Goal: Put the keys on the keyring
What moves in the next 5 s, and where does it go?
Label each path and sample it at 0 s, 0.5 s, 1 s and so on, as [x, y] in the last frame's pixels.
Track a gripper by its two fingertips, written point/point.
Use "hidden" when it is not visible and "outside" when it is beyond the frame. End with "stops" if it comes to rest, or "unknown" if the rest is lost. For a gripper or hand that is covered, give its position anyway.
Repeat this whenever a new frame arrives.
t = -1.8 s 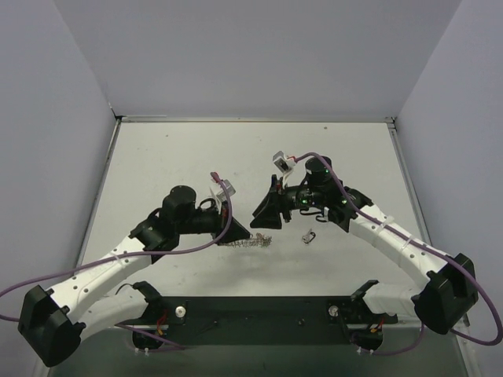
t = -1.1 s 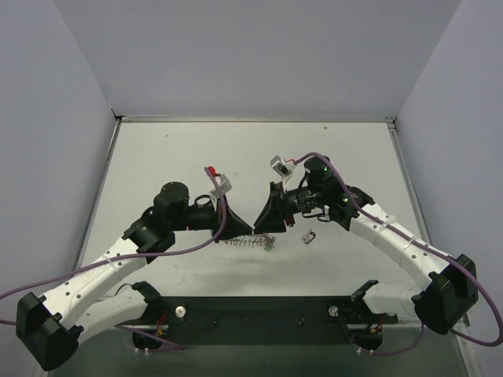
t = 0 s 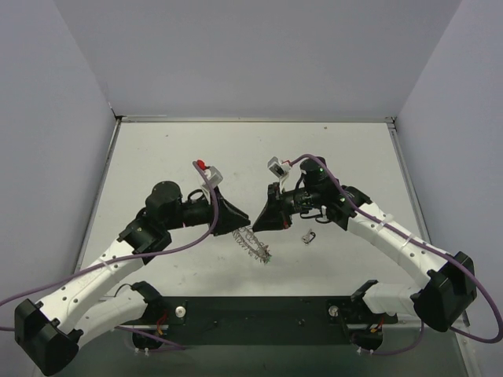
robot's left gripper: [248, 217]/[250, 220] [245, 213]/[248, 221] [248, 220]/[248, 228] [253, 226]/[252, 233] [256, 228]/[256, 231] [255, 226]/[255, 226] [252, 226]/[252, 226] [252, 225]/[252, 225] [246, 212]/[251, 229] [244, 211]/[248, 226] [256, 220]/[256, 234]
robot's right gripper: [252, 229]/[253, 227] [255, 227]/[256, 225] [259, 233]/[259, 230] [258, 230]/[258, 227] [258, 230]/[257, 227] [260, 230]/[259, 215] [259, 230]/[260, 212] [253, 227]/[253, 221] [255, 223]/[256, 221] [260, 231]/[260, 227] [265, 237]/[265, 234]

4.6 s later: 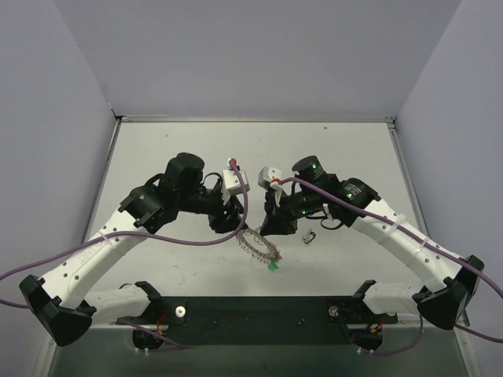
metal keyring disc with tagged keys: [258, 246] [262, 247] [266, 248] [269, 249] [268, 248] [266, 232] [264, 242] [265, 248] stops
robot's left gripper: [245, 212]/[248, 226] [258, 222]/[258, 236] [266, 227]/[266, 234] [272, 227]/[271, 234] [269, 226]/[270, 238] [218, 182]/[232, 194] [201, 180]/[218, 188] [200, 198]/[218, 203] [219, 223]/[235, 226] [226, 240]/[240, 239] [227, 250]/[239, 248]
robot's right gripper: [261, 233]/[261, 230] [265, 238]/[266, 234] [268, 240]/[268, 237] [272, 241]/[272, 238] [268, 237]/[268, 234] [268, 222]/[269, 219] [246, 252]/[247, 249] [245, 241]/[260, 218] [260, 221]/[284, 209] [270, 214]/[294, 211] [271, 218]/[290, 216]

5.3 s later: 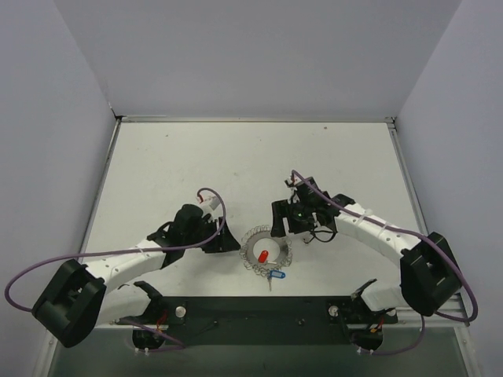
metal keyring disc with tagged keys: [266, 251] [266, 251] [266, 251] [266, 251] [266, 251] [266, 253] [266, 253] [263, 251] [270, 248] [278, 247] [276, 248]
robot's left gripper: [229, 246]/[240, 246] [266, 241]/[271, 244] [281, 250]/[284, 254] [279, 254]/[285, 258] [280, 259]/[284, 262] [284, 260]/[288, 263] [284, 260]/[286, 262] [283, 262]/[283, 262] [280, 245]/[280, 245] [278, 237]/[278, 237] [275, 237]/[275, 237]
robot's right gripper: [273, 234]/[291, 230] [284, 242]/[301, 243] [297, 257]/[299, 258] [292, 262]/[294, 263] [287, 267]/[289, 268] [285, 267]/[288, 268] [285, 267]/[287, 267] [287, 263]/[289, 264] [281, 239]/[296, 236] [280, 232]/[288, 226] [277, 237]/[284, 231]

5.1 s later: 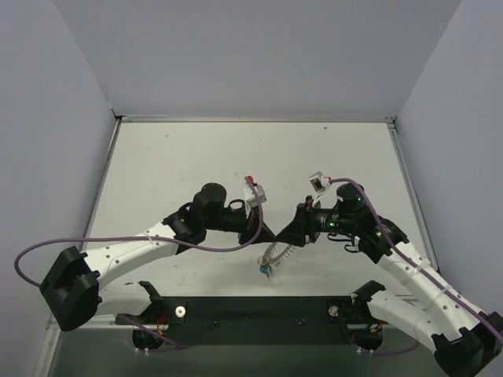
metal keyring disc with tagged keys: [280, 250] [279, 248] [278, 248] [276, 249] [276, 247] [276, 248] [274, 245] [259, 231] [245, 222] [239, 221] [239, 222]
robot's left gripper: [275, 238]/[275, 238] [274, 237]/[274, 237] [271, 226]/[272, 234] [269, 219]/[269, 230] [276, 228]/[276, 235] [278, 233]/[277, 235] [276, 230]/[276, 230] [258, 223]/[258, 223] [247, 219]/[247, 219] [241, 217]/[241, 217] [242, 218]/[242, 218]
robot's right gripper: [276, 237]/[282, 231] [274, 238]/[277, 235] [274, 237]/[275, 235] [277, 237]/[278, 235] [276, 235]/[277, 233] [278, 234]/[279, 231] [277, 232]/[284, 220] [288, 214]/[314, 207] [299, 222]/[328, 224] [302, 229]/[331, 233] [302, 237]/[319, 240]

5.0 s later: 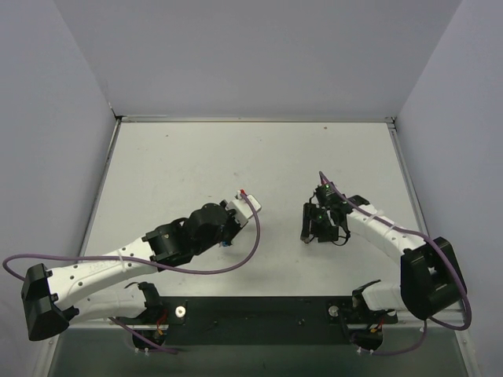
key with black tag: [309, 236] [309, 236] [308, 237] [303, 236] [291, 231] [278, 225] [266, 226] [255, 229] stops
robot's right gripper: [302, 238]/[319, 240] [304, 239]/[313, 242] [303, 239]/[308, 241] [304, 240]/[307, 241] [302, 226]/[305, 227] [277, 219]/[279, 217] [262, 218]/[263, 216] [250, 223]/[251, 221] [249, 226]/[251, 224] [251, 222]/[252, 220] [251, 221]/[253, 220]

